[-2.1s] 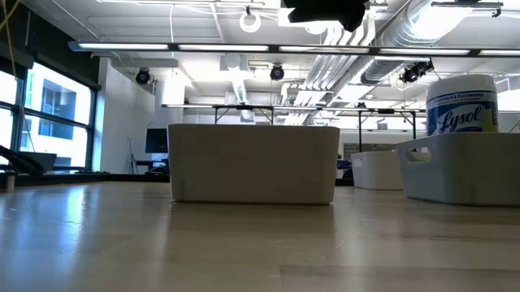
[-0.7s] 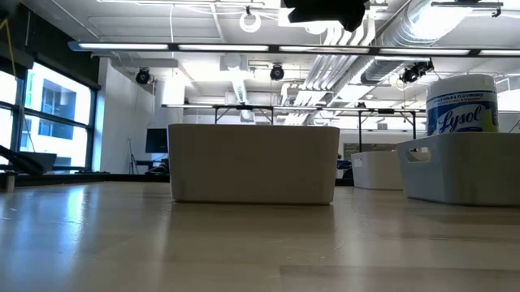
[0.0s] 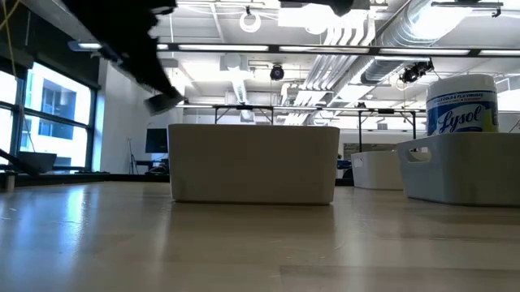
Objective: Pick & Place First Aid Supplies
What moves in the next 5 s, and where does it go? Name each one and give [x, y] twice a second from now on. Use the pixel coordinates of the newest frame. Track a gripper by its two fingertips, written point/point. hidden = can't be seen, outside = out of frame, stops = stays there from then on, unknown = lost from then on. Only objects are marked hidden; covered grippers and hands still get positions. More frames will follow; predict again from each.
small first aid box: [163, 102] [191, 95] [219, 88] [237, 79] [243, 76] [271, 82] [357, 118] hidden hidden hidden hidden
robot's left gripper: [170, 90]/[170, 90] [213, 86]/[213, 86] [222, 86]/[223, 86] [239, 68]/[239, 69] [242, 64]/[243, 64] [226, 72]/[231, 75] [210, 92]/[218, 100] [210, 100]/[218, 108] [192, 84]/[196, 91] [132, 81]/[123, 74] [34, 89]/outside
robot's right gripper: outside outside/[269, 6] [251, 67]/[258, 72] [242, 70]/[249, 78] [245, 75]/[246, 75] [265, 83]/[265, 83] [356, 118]/[356, 118] [376, 145]/[376, 145] [369, 155]/[370, 155] [363, 131]/[367, 130] [300, 71]/[304, 73]

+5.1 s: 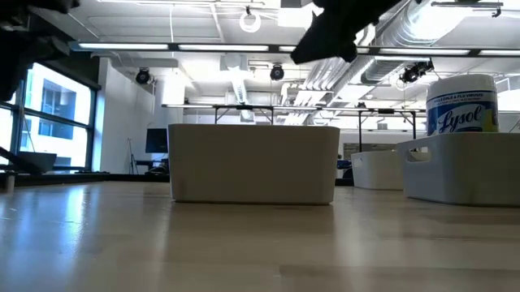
flat first aid packet: hidden hidden hidden hidden hidden hidden [189, 70] [243, 128] hidden hidden hidden
robot's left gripper: [15, 91]/outside outside outside outside outside outside [200, 59]/[199, 59] [251, 128]/[251, 128] [261, 119]/[262, 115] [222, 56]/[221, 49] [193, 42]/[192, 31]
robot's right gripper: [292, 60]/[295, 63] [289, 20]/[291, 29] outside/[304, 1] outside/[303, 5] [299, 1]/[299, 12] [297, 3]/[297, 13] [289, 33]/[291, 38] [302, 70]/[305, 70] [318, 51]/[319, 52] [361, 46]/[360, 48] [431, 10]/[431, 10]

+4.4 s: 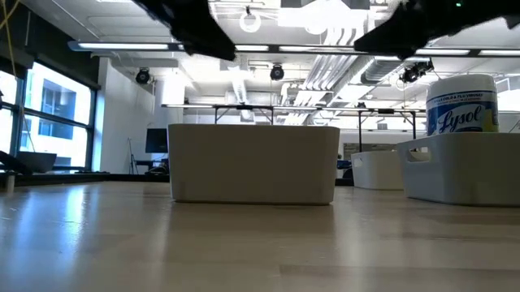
robot's left gripper: [233, 57]/[234, 50] [196, 45]/[195, 34] [196, 46]/[194, 36] [189, 68]/[187, 62] [177, 92]/[177, 91] [156, 96]/[156, 96] [132, 80]/[132, 80] [127, 73]/[127, 72] stops
robot's right gripper: [350, 46]/[350, 48] [425, 1]/[424, 2] [418, 39]/[418, 39] [410, 53]/[409, 53] [407, 56]/[407, 56] stops

